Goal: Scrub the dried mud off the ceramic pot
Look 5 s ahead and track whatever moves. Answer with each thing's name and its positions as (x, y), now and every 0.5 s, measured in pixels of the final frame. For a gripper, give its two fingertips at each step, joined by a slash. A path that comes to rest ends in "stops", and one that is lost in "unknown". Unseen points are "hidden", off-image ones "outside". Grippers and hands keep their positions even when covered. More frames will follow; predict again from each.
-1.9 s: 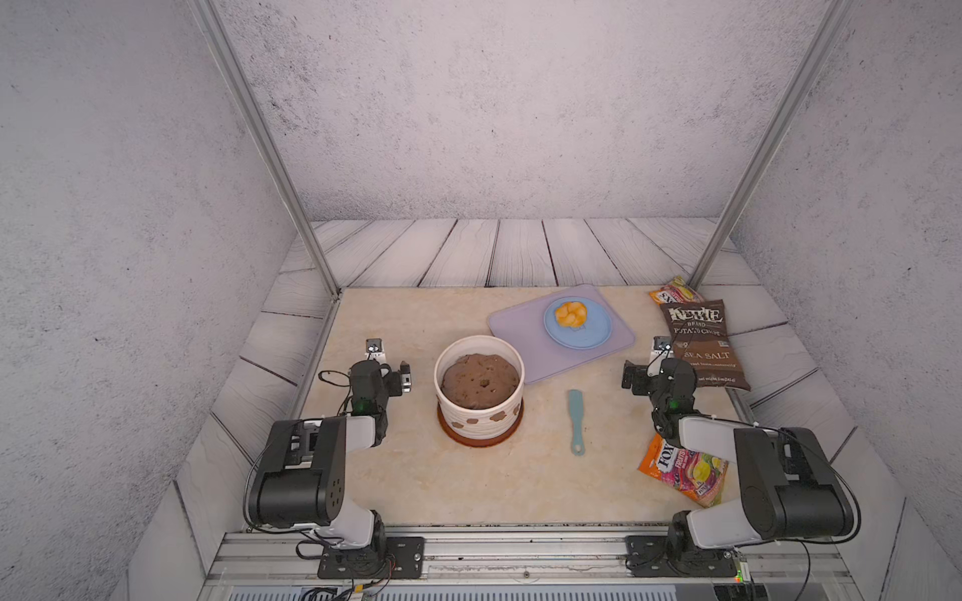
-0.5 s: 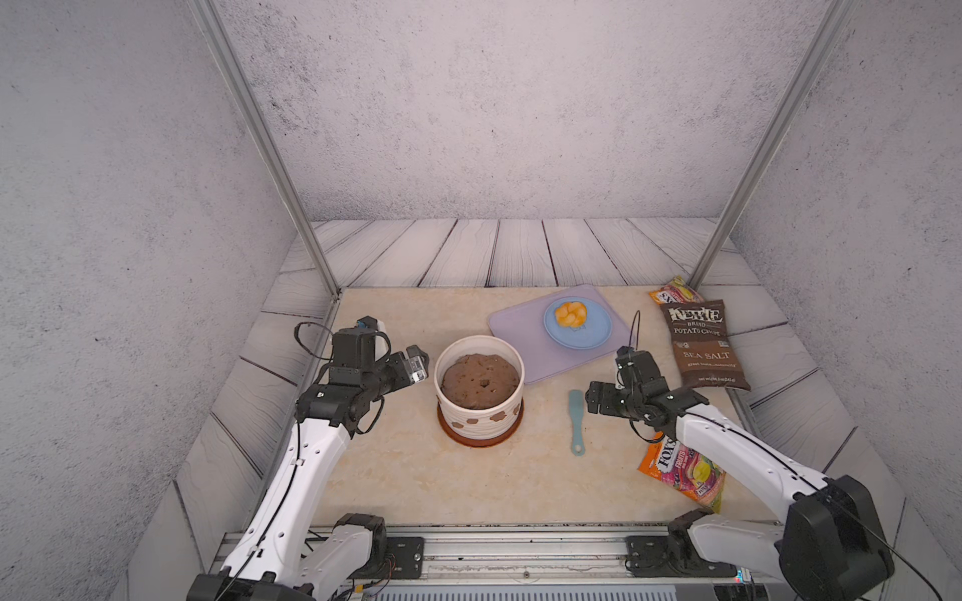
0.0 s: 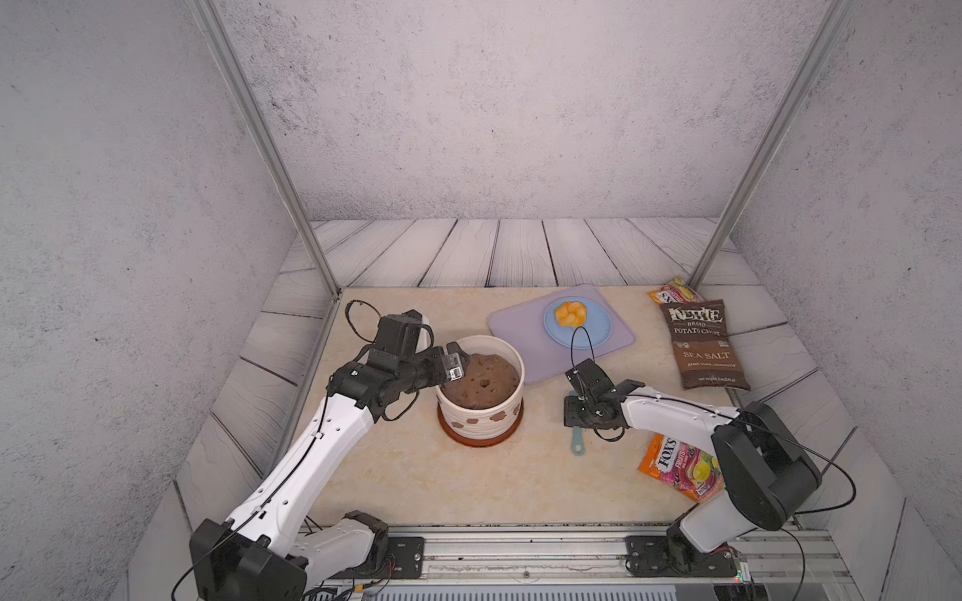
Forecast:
teal scrub brush: (576, 421) (576, 421) (578, 421) (579, 406) (576, 365) (564, 342) (559, 347) (555, 344) (542, 330) (536, 316) (534, 309)
robot's left gripper: (433, 371)/(468, 359) (439, 372)/(475, 360) (441, 374)/(477, 362) (449, 366)/(483, 355) (478, 343)/(506, 329) (518, 323)/(546, 312) (541, 322)/(559, 316) (549, 324)/(557, 322) (538, 310)/(544, 308) (517, 282)/(521, 280) (518, 279)/(520, 277)
robot's right gripper: (567, 414)/(589, 417) (568, 425)/(583, 427) (576, 428)/(582, 429) (576, 414)/(583, 415) (569, 374)/(575, 374) (558, 354)/(564, 352) (555, 360)/(560, 357) (553, 360)/(558, 357) (545, 358)/(566, 349) (555, 324)/(565, 332) (545, 312)/(543, 318)

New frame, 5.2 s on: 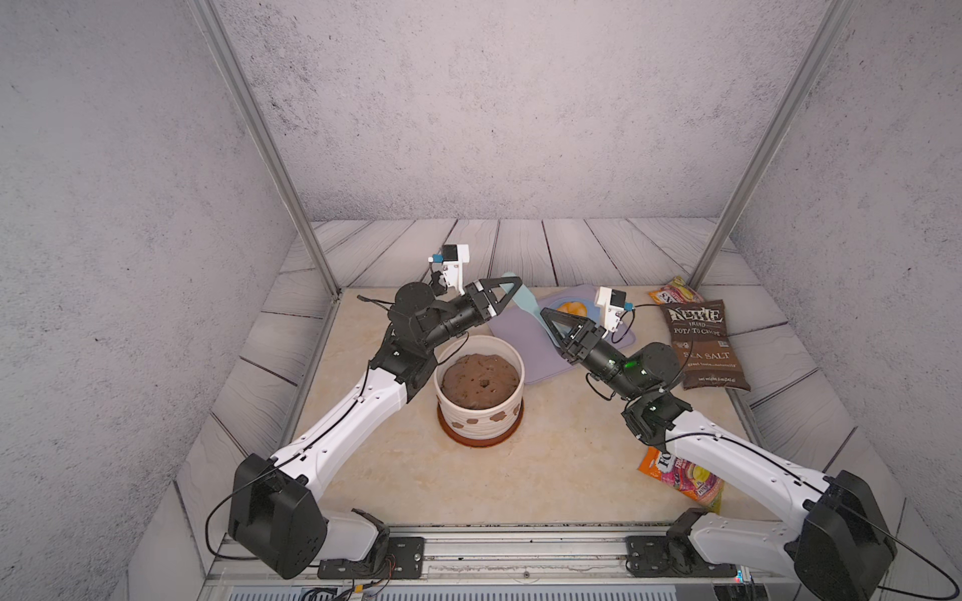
teal scrub brush: (534, 308) (531, 307) (536, 354) (532, 409) (525, 426) (513, 426) (501, 430) (490, 433) (508, 449) (519, 431) (512, 433)
robot's left gripper: (516, 281)/(519, 279) (509, 292)/(520, 284) (440, 343)/(472, 324) (443, 407)/(467, 383) (453, 414)/(464, 403) (455, 416)/(459, 411) (455, 416)/(458, 411) (455, 416)/(459, 411) (455, 416)/(458, 412) stops
robot's right gripper: (541, 312)/(539, 316) (538, 313)/(538, 313) (543, 354)/(544, 354) (542, 416)/(542, 415) (534, 428)/(535, 426) (520, 427)/(520, 426) (506, 431)/(506, 430) (495, 434)/(496, 432) (508, 453)/(509, 452) (521, 434)/(522, 433) (513, 432)/(513, 430)

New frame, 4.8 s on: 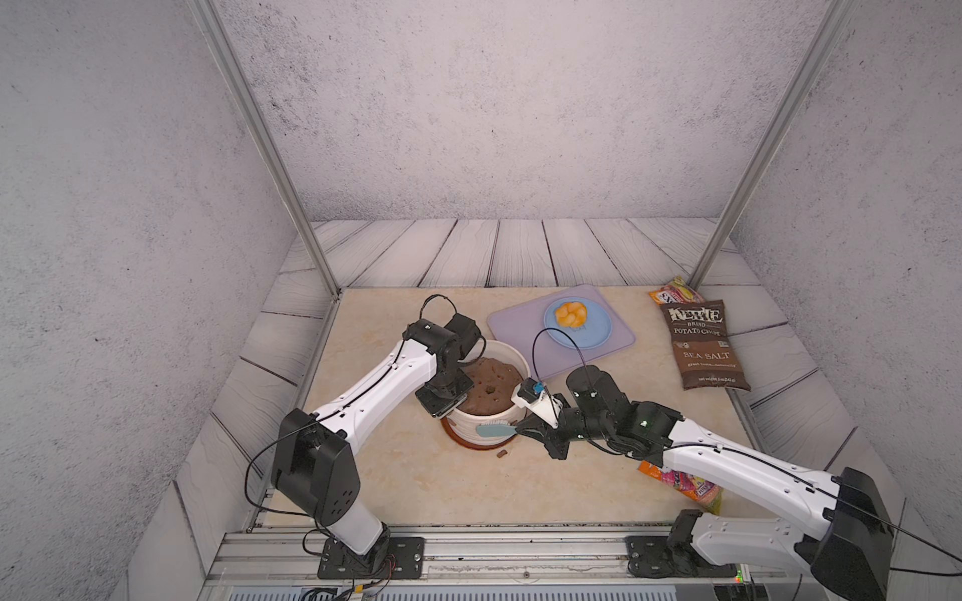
teal scrub brush: (513, 430) (511, 439) (517, 454) (514, 463) (523, 433) (521, 439) (519, 446) (517, 450) (517, 449) (519, 446) (523, 441)
robot's left gripper: (449, 412)/(453, 409) (448, 410)/(452, 406) (446, 407)/(451, 404) (444, 397)/(449, 395) (445, 389)/(451, 388) (446, 386)/(451, 385) (447, 385)/(452, 384) (450, 376)/(455, 376) (451, 374)/(456, 375) (442, 375)/(456, 377) (433, 381)/(464, 372)
robot's right gripper: (517, 429)/(518, 428) (513, 440)/(514, 438) (521, 457)/(521, 455) (520, 464)/(520, 462) (524, 434)/(525, 432) (521, 425)/(521, 423) (526, 442)/(527, 441) (520, 454)/(520, 453) (521, 452)/(521, 451) (521, 449)/(521, 447) (525, 444)/(525, 442)

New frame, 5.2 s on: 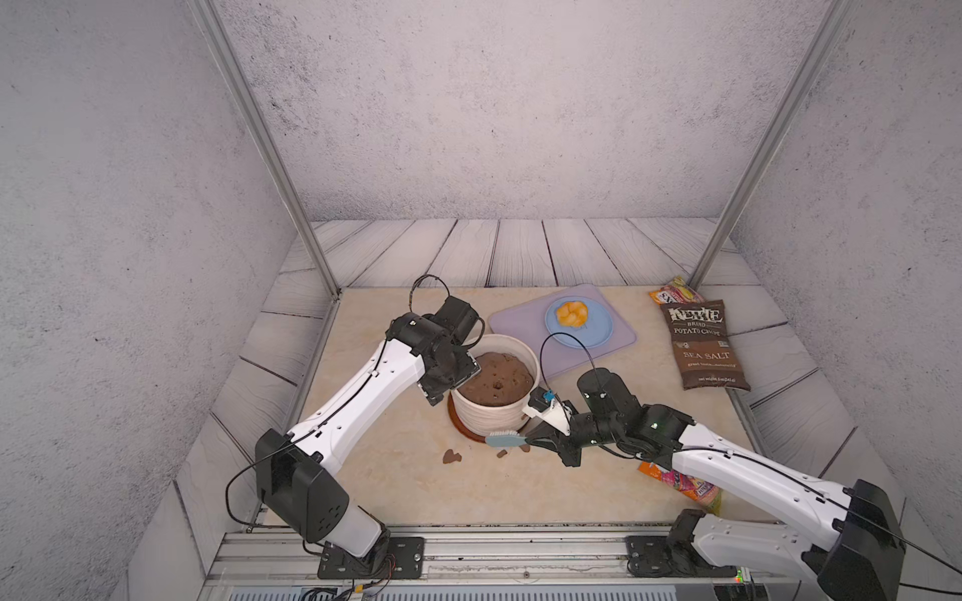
teal scrub brush: (525, 439) (528, 436) (531, 439) (526, 433) (521, 429) (514, 429) (522, 439) (522, 442) (519, 427) (522, 419) (525, 431)
robot's left gripper: (442, 395)/(469, 375) (479, 416)/(491, 398) (483, 417)/(487, 409) (471, 412)/(474, 407) (460, 405)/(463, 402) (459, 398)/(463, 395) (459, 395)/(463, 393) (458, 391)/(462, 389) stops
robot's right gripper: (527, 442)/(527, 440) (531, 438)/(531, 436) (533, 441)/(533, 439) (529, 435)/(530, 433) (524, 430)/(525, 429) (517, 428)/(517, 427) (525, 442)/(526, 440) (526, 447)/(527, 445) (520, 432)/(521, 430) (527, 418)/(527, 416) (530, 431)/(530, 430)

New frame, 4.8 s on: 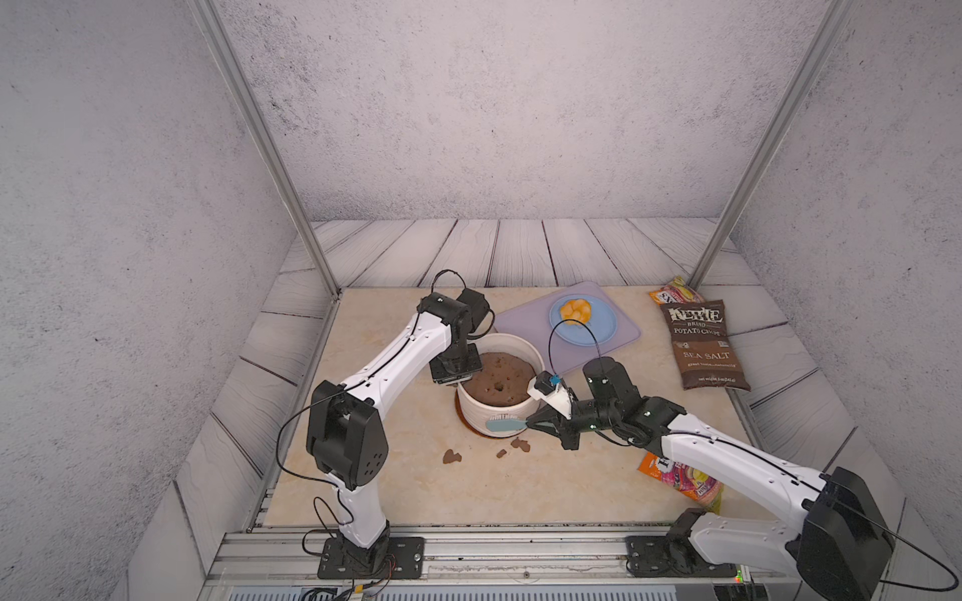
teal scrub brush: (523, 422) (528, 445) (528, 448) (528, 443) stops
robot's left gripper: (456, 384)/(461, 383) (456, 383)/(461, 382) (454, 379)/(459, 378) (454, 371)/(459, 372) (455, 370)/(459, 370) (455, 369)/(460, 370) (455, 369)/(460, 369) (445, 369)/(468, 372) (452, 395)/(479, 378) (485, 419)/(497, 406) (483, 414)/(486, 408)
robot's right gripper: (528, 424)/(528, 423) (530, 448)/(530, 446) (531, 450)/(531, 448) (526, 434)/(526, 433) (526, 429)/(527, 427) (533, 439)/(534, 437) stops

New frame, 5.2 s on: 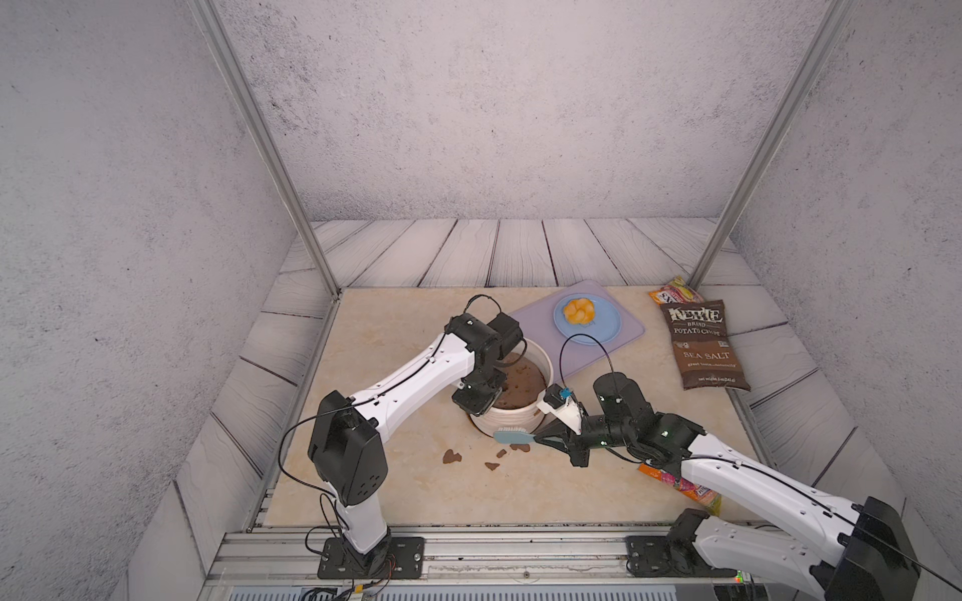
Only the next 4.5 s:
teal scrub brush: (532, 439) (525, 435) (516, 433) (512, 436) (510, 447) (507, 453) (505, 434) (510, 414) (512, 423) (511, 443)
robot's left gripper: (481, 412)/(485, 408) (470, 406)/(474, 402) (463, 402)/(467, 398) (457, 396)/(462, 394) (454, 394)/(459, 391) (449, 387)/(455, 385) stops
robot's right gripper: (535, 439)/(535, 438) (528, 435)/(529, 433) (516, 432)/(517, 430) (513, 435)/(514, 434) (514, 452)/(514, 450) (510, 462)/(510, 461) (510, 438)/(511, 437) (513, 416)/(513, 414) (518, 422)/(519, 421) (520, 446)/(520, 445)

